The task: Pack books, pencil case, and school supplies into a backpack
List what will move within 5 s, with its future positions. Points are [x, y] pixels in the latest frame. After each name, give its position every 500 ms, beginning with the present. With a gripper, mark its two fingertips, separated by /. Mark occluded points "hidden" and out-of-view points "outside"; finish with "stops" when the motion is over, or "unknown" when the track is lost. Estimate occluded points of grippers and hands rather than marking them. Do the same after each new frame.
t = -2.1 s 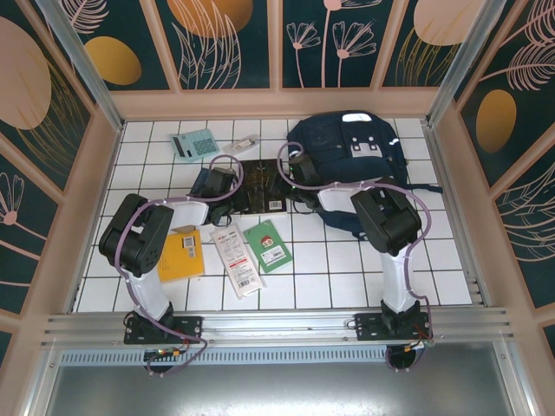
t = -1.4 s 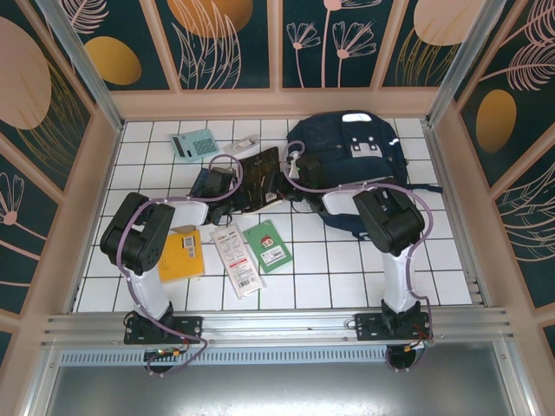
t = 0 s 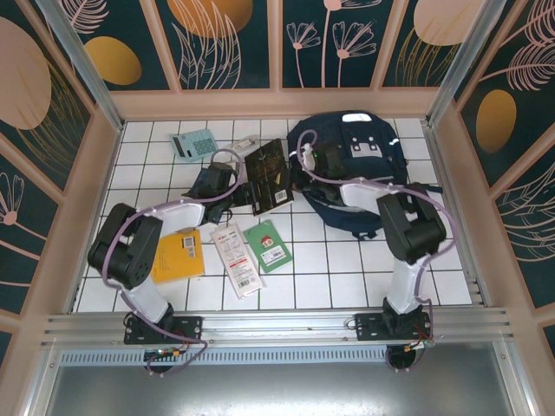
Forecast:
black book: [269, 177] [339, 171] [408, 167] [425, 182] [424, 183] [423, 184] [413, 188] [397, 186] [382, 177] [377, 164] [370, 155]
navy backpack: [348, 172] [348, 172] [348, 172] [348, 172] [348, 172] [346, 172] [342, 170] [342, 168] [343, 169] [341, 167] [338, 165]
robot's left gripper: [241, 193]/[256, 186] [268, 176]/[283, 173] [326, 183]/[338, 188] [346, 197]/[356, 205] [353, 201]/[354, 202] [342, 191]/[343, 191] [330, 155]/[331, 155] [332, 133]/[332, 133] [340, 141]/[340, 141] [345, 137]/[346, 137] [347, 138]/[347, 138]
robot's right gripper: [277, 176]/[280, 176] [330, 161]/[333, 162] [405, 176]/[409, 178] [419, 188]/[422, 191] [418, 189]/[421, 192] [418, 190]/[422, 193] [410, 192]/[413, 195] [387, 198]/[390, 201] [379, 172]/[381, 175] [378, 145]/[380, 147] [370, 156]/[371, 157]

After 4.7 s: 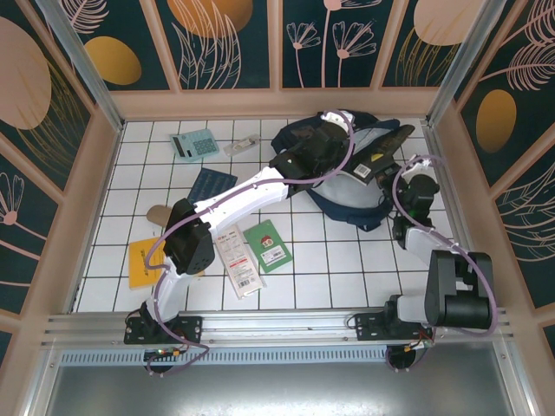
black book: [376, 157] [366, 153] [352, 153] [344, 155] [351, 156] [355, 156] [343, 156] hidden [330, 158] [330, 158] hidden
navy backpack: [340, 166] [336, 164] [327, 162] [322, 163] [321, 165] [321, 165] [321, 164] [320, 163] stops
robot's left gripper: [346, 138]/[346, 138] [349, 139]/[349, 139] [351, 137]/[352, 137] [349, 141]/[350, 141] [343, 141]/[344, 141] [343, 141]/[344, 141] [347, 142]/[348, 142] [346, 144]/[347, 144] [334, 138]/[334, 138] [337, 139]/[337, 139] [341, 140]/[342, 140]
robot's right gripper: [376, 154]/[377, 156] [365, 150]/[365, 151] [349, 151]/[350, 153] [338, 159]/[338, 161] [348, 163]/[349, 165] [354, 150]/[354, 152] [332, 154]/[332, 156] [317, 146]/[319, 151] [332, 152]/[337, 164] [333, 166]/[334, 168] [320, 152]/[321, 153]

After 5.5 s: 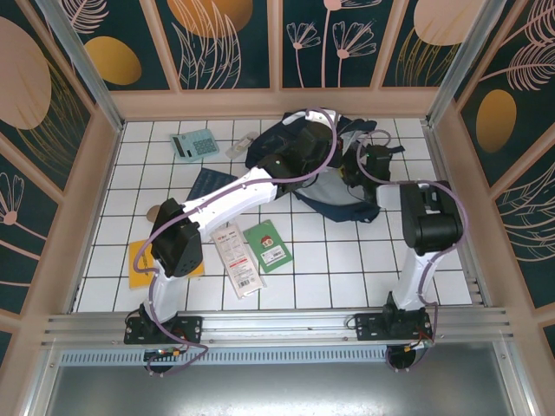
blue book: [209, 195] [209, 195] [209, 195] [209, 195] [209, 195] [217, 197] [230, 200] [234, 200] stops
robot's left gripper: [337, 137]/[337, 137] [334, 142]/[340, 141] [266, 148]/[295, 138] [194, 173]/[217, 155] [183, 189]/[201, 168] [194, 191]/[207, 172] [218, 199]/[230, 181] [215, 203]/[227, 186] [214, 206]/[224, 192] [212, 207]/[215, 203] [213, 206]/[215, 204]
robot's right gripper: [333, 152]/[339, 162] [355, 170]/[363, 178] [325, 185]/[338, 188] [269, 194]/[284, 192] [246, 195]/[262, 192] [246, 192]/[262, 190] [244, 188]/[257, 188] [243, 195]/[256, 197] [239, 186]/[251, 188] [241, 188]/[254, 189] [237, 187]/[249, 189]

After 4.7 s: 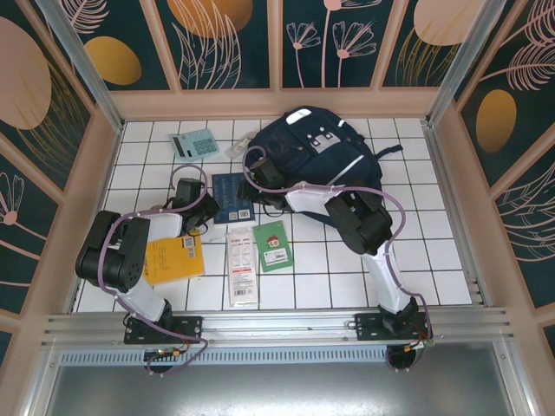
blue book: [233, 198] [232, 196] [233, 192] [233, 188] [232, 186] [241, 179] [294, 168] [361, 170] [415, 189] [408, 189] [387, 190]
robot's left gripper: [213, 206]/[215, 204] [213, 205]/[214, 204] [215, 204]/[216, 203] [217, 203]/[219, 201] [218, 202]/[219, 201] [212, 203]/[221, 192] [236, 176]/[249, 167] [308, 184]/[324, 184] [343, 195]/[359, 200] [350, 195]/[351, 195] [341, 155]/[342, 155]
robot's right gripper: [240, 188]/[253, 189] [238, 186]/[249, 188] [227, 193]/[235, 194] [237, 182]/[245, 184] [236, 185]/[240, 185] [246, 189]/[247, 189] [291, 165]/[292, 165] [382, 174]/[384, 175] [410, 192]/[411, 194] [405, 194]/[407, 195] [388, 194]/[390, 196]

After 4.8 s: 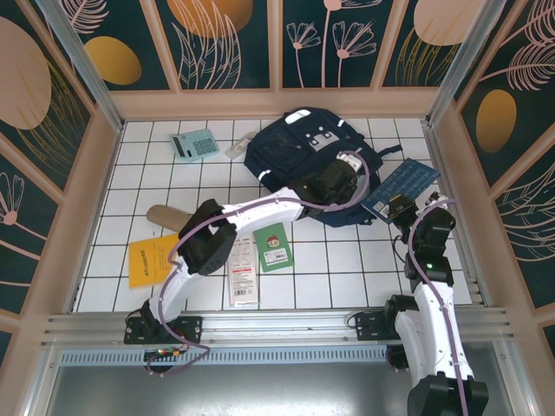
blue book: [401, 191] [367, 188] [348, 175] hidden hidden hidden hidden hidden hidden hidden hidden
robot's left gripper: [345, 179]/[346, 179] [338, 148]/[339, 148] [339, 148]/[340, 148] [342, 149]/[343, 149] [338, 143]/[339, 143] [338, 144]/[339, 144] [338, 144]/[339, 144] [330, 151]/[345, 151] [281, 155]/[301, 149] [196, 208]/[218, 187] [171, 235]/[187, 210]
robot's right gripper: [398, 194]/[399, 196] [368, 191]/[369, 192] [348, 166]/[349, 168] [326, 152]/[327, 154] [319, 148]/[326, 159] [324, 159]/[327, 161] [322, 159]/[327, 164] [345, 181]/[352, 186] [340, 191]/[350, 195] [273, 200]/[285, 198] [258, 205]/[270, 202]

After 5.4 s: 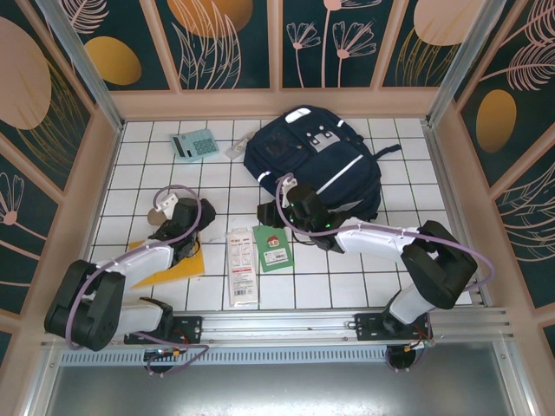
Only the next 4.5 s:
yellow book: [166, 259] [166, 259] [166, 259] [169, 257] [179, 249] [187, 243] [195, 236] [203, 226] [206, 213] [209, 211]
brown pencil case: [172, 218] [176, 215] [175, 215] [175, 215] [175, 214] [177, 209] [180, 203] [186, 194] [199, 178] [201, 175]
robot's left gripper: [183, 224]/[200, 201] [159, 243]/[168, 214] [133, 263]/[137, 232] [127, 276]/[126, 246] [143, 247]/[145, 223] [160, 223]/[165, 199] [163, 251]/[163, 227] [170, 232]/[170, 208] [174, 206]/[178, 183] [172, 228]/[178, 204]
robot's right gripper: [257, 206]/[269, 202] [245, 210]/[257, 205] [242, 212]/[254, 207] [240, 215]/[251, 210] [239, 215]/[251, 209] [231, 209]/[243, 203] [211, 201]/[222, 195] [213, 206]/[223, 201] [220, 200]/[230, 196] [228, 189]/[239, 185]

